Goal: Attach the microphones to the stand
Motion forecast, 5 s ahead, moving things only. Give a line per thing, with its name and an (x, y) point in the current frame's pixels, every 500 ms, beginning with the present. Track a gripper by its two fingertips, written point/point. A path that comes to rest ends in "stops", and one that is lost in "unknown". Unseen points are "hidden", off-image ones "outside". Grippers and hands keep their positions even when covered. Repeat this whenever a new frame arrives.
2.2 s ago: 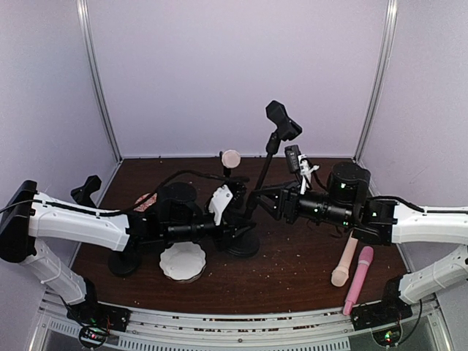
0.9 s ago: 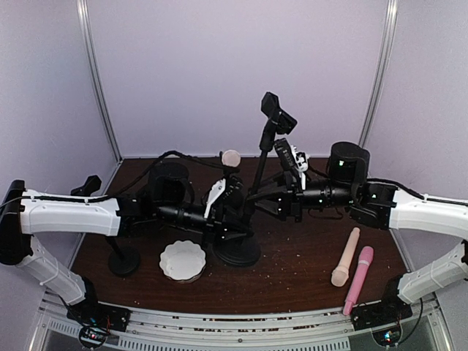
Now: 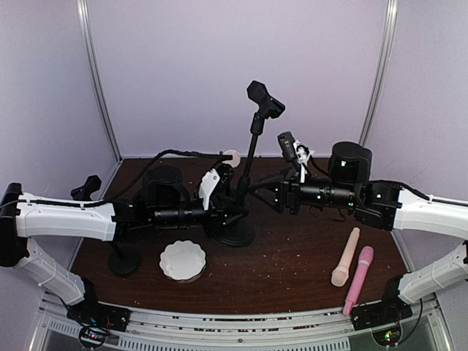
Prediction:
black microphone stand: (246, 173) (243, 173) (242, 174) (247, 179) (246, 181) (244, 184) (242, 183) (240, 183) (238, 190) (235, 198) (233, 200)
robot's left gripper: (244, 208)/(247, 212) (240, 207)/(243, 211) (240, 208)/(243, 212) (246, 218)/(248, 222) (243, 215)/(245, 219) (241, 217)/(244, 221) (240, 215)/(243, 219) (239, 216)/(242, 219) (237, 219)/(240, 222) (235, 217)/(239, 220) (234, 215)/(238, 218)
robot's right gripper: (250, 188)/(258, 179) (237, 177)/(247, 173) (234, 182)/(238, 180) (247, 191)/(251, 179) (264, 188)/(270, 175) (264, 141)/(274, 136) (261, 123)/(276, 120) (256, 127)/(264, 126) (254, 141)/(261, 140) (246, 160)/(253, 159) (243, 166)/(250, 165)

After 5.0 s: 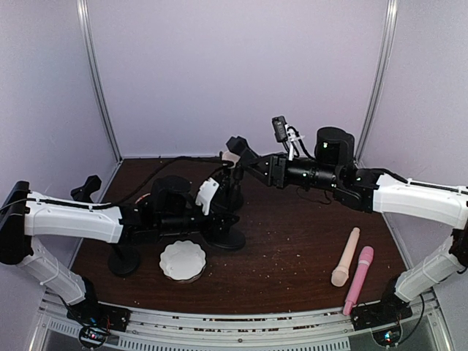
black microphone stand: (233, 200) (236, 204) (237, 203) (240, 201) (250, 199) (248, 200) (240, 198) (243, 199) (239, 193) (250, 198) (253, 200)
robot's left gripper: (234, 216)/(238, 219) (239, 221)/(242, 224) (238, 224)/(241, 227) (246, 215)/(248, 219) (256, 216)/(258, 219) (251, 211)/(253, 214) (246, 220)/(247, 222) (251, 221)/(252, 224) (243, 211)/(245, 213) (256, 220)/(256, 223) (259, 222)/(258, 225)
robot's right gripper: (243, 165)/(250, 164) (243, 172)/(252, 167) (249, 179)/(259, 172) (255, 203)/(260, 195) (248, 198)/(245, 186) (258, 207)/(257, 196) (254, 209)/(256, 198) (244, 205)/(243, 193) (267, 221)/(266, 206) (262, 213)/(262, 204) (258, 201)/(256, 193)

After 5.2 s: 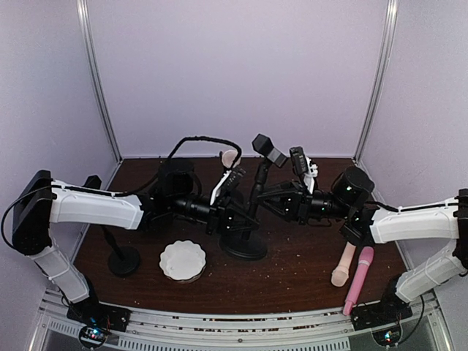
black microphone stand: (254, 200) (254, 194) (246, 188) (246, 192) (250, 198) (252, 198) (256, 197) (263, 199) (259, 217) (254, 228) (254, 230)
robot's left gripper: (259, 223)/(258, 226) (259, 211)/(261, 214) (252, 205)/(255, 208) (253, 214)/(253, 218) (255, 220)/(255, 223) (257, 220)/(257, 223) (258, 216)/(259, 220) (250, 203)/(257, 216) (226, 195)/(238, 213) (223, 199)/(235, 218) (224, 201)/(235, 220)
robot's right gripper: (257, 198)/(256, 193) (257, 189)/(259, 186) (255, 190)/(264, 184) (270, 195)/(274, 182) (259, 193)/(258, 183) (254, 194)/(254, 187) (258, 190)/(259, 186) (263, 189)/(266, 185) (253, 216)/(256, 211) (249, 222)/(252, 217) (251, 230)/(260, 215)

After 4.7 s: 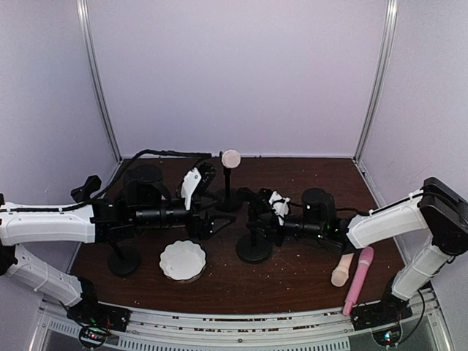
pale peach microphone: (346, 259) (346, 259) (346, 259) (346, 259) (345, 259) (341, 241) (333, 210) (296, 170) (251, 190) (226, 209) (225, 204)
robot's left gripper: (223, 201)/(235, 219) (223, 201)/(235, 220) (225, 162)/(241, 180) (221, 175)/(235, 194) (216, 170)/(229, 190) (216, 171)/(229, 191) (216, 172)/(229, 193) (216, 173)/(224, 203) (211, 169)/(211, 204) (224, 192)/(217, 217) (225, 203)/(220, 216)
robot's right gripper: (248, 225)/(254, 215) (261, 231)/(272, 214) (306, 226)/(320, 218) (335, 249)/(352, 250) (329, 271)/(349, 271) (325, 273)/(343, 271) (322, 231)/(338, 231) (299, 185)/(311, 184) (256, 220)/(263, 214) (239, 238)/(245, 232) (236, 240)/(243, 232)

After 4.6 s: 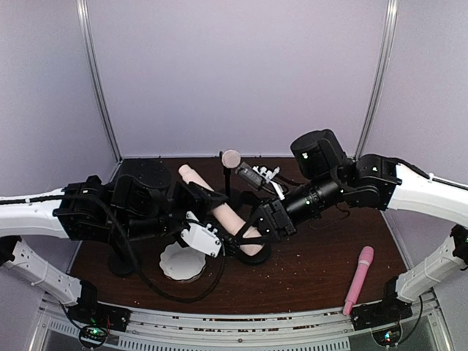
pale peach microphone: (222, 212) (225, 201) (228, 191) (229, 191) (231, 191) (237, 186) (244, 186) (244, 190) (235, 180) (229, 173) (229, 173)
robot's left gripper: (226, 197)/(219, 218) (224, 201)/(220, 215) (219, 190)/(222, 205) (223, 193)/(227, 208) (227, 191)/(231, 205) (225, 185)/(234, 215) (221, 209)/(225, 232) (223, 217)/(224, 231) (218, 217)/(219, 229) (218, 208)/(220, 218) (219, 210)/(221, 220)
robot's right gripper: (236, 239)/(242, 233) (239, 235)/(246, 223) (261, 199)/(267, 178) (241, 196)/(251, 177) (232, 185)/(242, 172) (241, 181)/(248, 170) (255, 181)/(256, 166) (256, 185)/(256, 169) (263, 187)/(268, 165) (273, 222)/(283, 199) (260, 218)/(270, 195)

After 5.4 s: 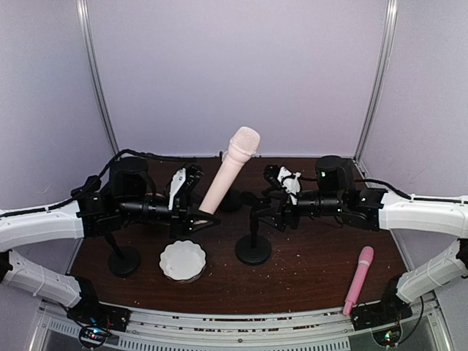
black microphone stand: (254, 230) (253, 230) (252, 229) (251, 231) (249, 236) (247, 239) stops
pale peach microphone: (228, 173) (228, 174) (227, 174) (227, 180) (229, 191) (236, 197) (237, 196) (244, 190) (241, 196) (240, 201) (242, 202)
robot's left gripper: (217, 210)/(219, 220) (217, 210)/(219, 220) (217, 210)/(219, 220) (216, 216)/(217, 226) (214, 219)/(217, 229) (221, 221)/(225, 231) (224, 220)/(228, 229) (236, 217)/(240, 226) (234, 217)/(238, 226) (227, 227)/(231, 237) (225, 224)/(229, 234)
robot's right gripper: (254, 215)/(263, 194) (254, 217)/(263, 196) (255, 217)/(263, 199) (256, 215)/(260, 205) (256, 221)/(259, 211) (255, 222)/(258, 213) (253, 220)/(256, 211) (252, 217)/(256, 209) (253, 218)/(256, 210) (252, 221)/(255, 213) (251, 220)/(255, 208)

